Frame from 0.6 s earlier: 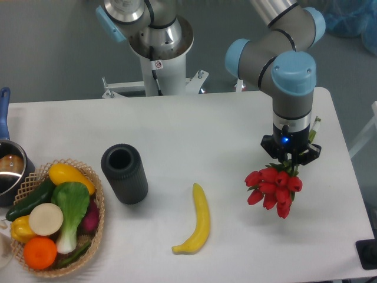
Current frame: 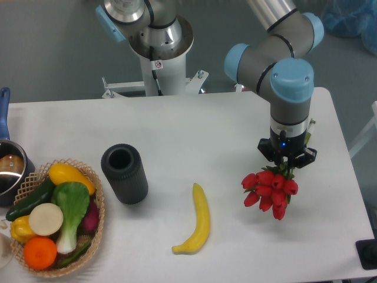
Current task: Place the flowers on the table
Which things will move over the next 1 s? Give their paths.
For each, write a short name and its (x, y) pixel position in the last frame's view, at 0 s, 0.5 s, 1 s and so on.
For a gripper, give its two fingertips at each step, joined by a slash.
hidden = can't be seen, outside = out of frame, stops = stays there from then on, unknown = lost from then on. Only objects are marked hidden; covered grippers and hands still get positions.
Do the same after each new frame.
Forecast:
red tulip bouquet: (275, 183) (260, 188) (255, 190)
black robot gripper: (281, 167)/(290, 170) (267, 174)/(276, 176) (256, 172)/(286, 181)

